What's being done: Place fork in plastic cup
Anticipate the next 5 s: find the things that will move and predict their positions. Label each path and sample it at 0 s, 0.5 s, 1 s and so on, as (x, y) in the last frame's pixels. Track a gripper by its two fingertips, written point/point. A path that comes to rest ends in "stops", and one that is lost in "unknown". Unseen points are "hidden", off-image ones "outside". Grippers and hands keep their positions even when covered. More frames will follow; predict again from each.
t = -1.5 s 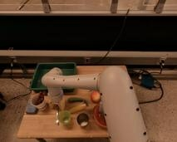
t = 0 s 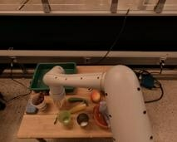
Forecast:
metal fork: (57, 115) (57, 113) (57, 112) (57, 109) (57, 105) (58, 103) (58, 103) (60, 103) (62, 104) (64, 105) (65, 108)
robot's right gripper: (59, 109)/(58, 109) (57, 107)/(56, 107) (57, 106)/(56, 106) (56, 104)/(55, 104) (56, 102)/(55, 102) (57, 100)/(56, 100) (58, 100)/(56, 99) (60, 100)/(58, 100) (62, 100)/(61, 99) (64, 101)/(62, 101) (65, 104)/(63, 104)

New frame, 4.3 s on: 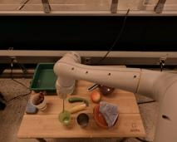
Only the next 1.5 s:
metal fork: (64, 104) (65, 107) (66, 110) (66, 112)
robot's right gripper: (63, 100)/(62, 100) (64, 103)/(63, 103) (68, 107)/(61, 104) (74, 111)/(55, 104)

